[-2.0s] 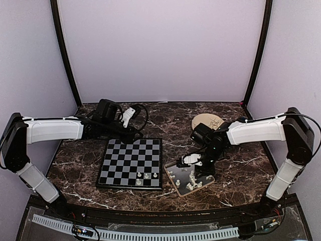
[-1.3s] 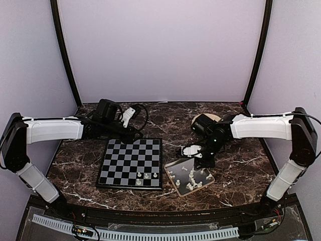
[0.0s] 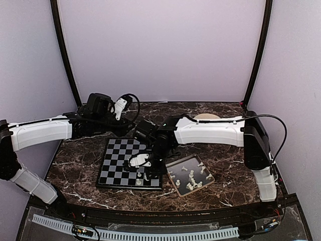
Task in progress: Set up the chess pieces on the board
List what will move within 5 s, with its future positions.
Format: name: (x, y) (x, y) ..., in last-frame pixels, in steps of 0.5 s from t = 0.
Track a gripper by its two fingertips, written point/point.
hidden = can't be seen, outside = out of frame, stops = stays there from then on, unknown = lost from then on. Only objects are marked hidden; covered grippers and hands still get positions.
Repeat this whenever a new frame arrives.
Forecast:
robot's left gripper: (127, 121)/(135, 125) (125, 118)/(132, 122) (125, 118)/(132, 122) (125, 118)/(132, 123) (129, 127)/(136, 131) (142, 157)/(146, 165) (146, 171)/(147, 182) (148, 178)/(149, 189) (149, 174)/(150, 184) stops
robot's right gripper: (149, 178)/(148, 176) (148, 181)/(147, 178) (148, 182)/(148, 179) (148, 182)/(147, 176) (181, 165)/(181, 159) (196, 175)/(197, 169) (192, 173)/(192, 169) stops

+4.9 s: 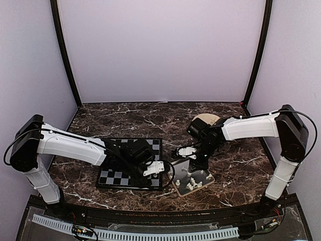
tall white chess piece: (190, 172) (190, 172) (190, 172) (190, 172) (190, 172) (190, 172) (190, 172) (190, 172) (175, 151) (159, 158) (153, 162)
robot's left gripper: (149, 172)/(150, 184) (152, 170)/(154, 181) (142, 157)/(146, 165) (142, 169)/(145, 176) (144, 171)/(146, 176) (146, 174)/(147, 177) (147, 173)/(149, 176) (147, 168)/(149, 175) (140, 144)/(145, 151) (121, 129)/(128, 135) (122, 129)/(129, 135)
robot's right gripper: (190, 171)/(190, 169) (190, 171)/(190, 169) (190, 171)/(191, 169) (191, 171)/(191, 169) (191, 171)/(191, 170) (191, 171)/(191, 170) (190, 171)/(191, 169) (191, 171)/(191, 169) (177, 150)/(178, 148) (154, 162)/(154, 160) (157, 161)/(158, 156)

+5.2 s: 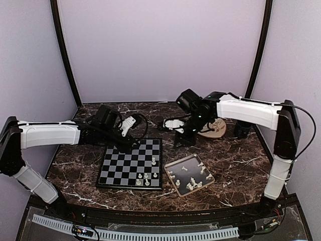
tall white chess piece: (153, 161) (153, 161) (153, 161) (154, 161) (154, 161) (151, 161) (139, 161) (132, 174) (131, 179) stops
robot's left gripper: (134, 140)/(140, 146) (151, 156)/(156, 161) (151, 157)/(154, 161) (152, 159)/(154, 161) (153, 157)/(155, 160) (153, 158)/(155, 160) (138, 159)/(139, 161) (132, 172)/(133, 174) (131, 177)/(133, 179) (130, 177)/(133, 180) (129, 174)/(133, 178)
robot's right gripper: (175, 149)/(175, 143) (195, 155)/(196, 150) (194, 154)/(195, 150) (193, 155)/(194, 152) (193, 158)/(194, 154) stops

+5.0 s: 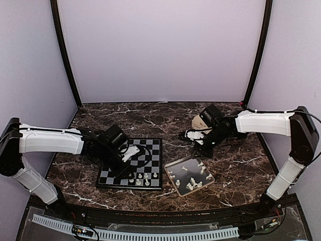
white chess bishop: (200, 185) (200, 185) (200, 185) (200, 185) (200, 185) (200, 185) (200, 185) (200, 184) (197, 178) (180, 165) (157, 158)
robot's left gripper: (130, 173)/(133, 177) (133, 172)/(133, 172) (134, 174)/(134, 175) (133, 176)/(134, 176) (133, 166)/(135, 168) (143, 146)/(149, 151) (144, 146)/(150, 151) (144, 147)/(149, 152) (144, 148)/(149, 153) (132, 138)/(139, 142) (114, 128)/(122, 130)
robot's right gripper: (192, 157)/(193, 154) (192, 158)/(193, 155) (192, 158)/(193, 155) (192, 157)/(193, 155) (192, 158)/(193, 154) (195, 172)/(195, 166) (199, 184)/(198, 177) (201, 184)/(200, 180) (201, 180)/(201, 179) (181, 158)/(181, 157) (156, 158)/(156, 157)

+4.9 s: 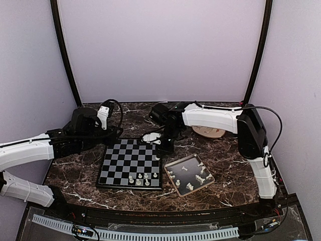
white chess bishop: (157, 157) (152, 161) (152, 162) (152, 162) (152, 162) (152, 161) (141, 165) (123, 172) (116, 178) stops
robot's left gripper: (114, 128)/(122, 130) (114, 131)/(122, 134) (140, 149)/(145, 154) (149, 160)/(154, 165) (149, 160)/(153, 164) (152, 159)/(154, 161) (137, 155)/(138, 156) (117, 170)/(119, 171) (115, 176)/(117, 177) stops
robot's right gripper: (158, 157)/(158, 156) (153, 162)/(154, 157) (188, 149)/(188, 145) (195, 153)/(196, 149) (195, 152)/(196, 148) (195, 153)/(196, 148) stops

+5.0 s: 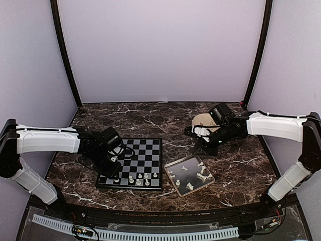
white chess rook: (178, 183) (178, 183) (178, 183) (178, 183) (178, 185) (179, 185) (179, 185) (179, 184) (173, 177) (164, 174) (153, 180)
robot's left gripper: (115, 177)/(118, 178) (113, 173)/(119, 175) (132, 145)/(139, 148) (138, 141)/(146, 144) (136, 142)/(144, 145) (135, 142)/(143, 144) (134, 142)/(142, 145) (133, 144)/(141, 146) (133, 143)/(141, 145) (128, 139)/(136, 141) (122, 141)/(130, 143)
robot's right gripper: (194, 154)/(194, 150) (194, 155)/(194, 150) (192, 166)/(192, 161) (179, 177)/(178, 170) (178, 182)/(176, 176) (179, 179)/(177, 172) (180, 186)/(178, 180) (179, 183)/(179, 182) (178, 179)/(178, 177) (162, 171)/(162, 170) (153, 180)/(153, 179)

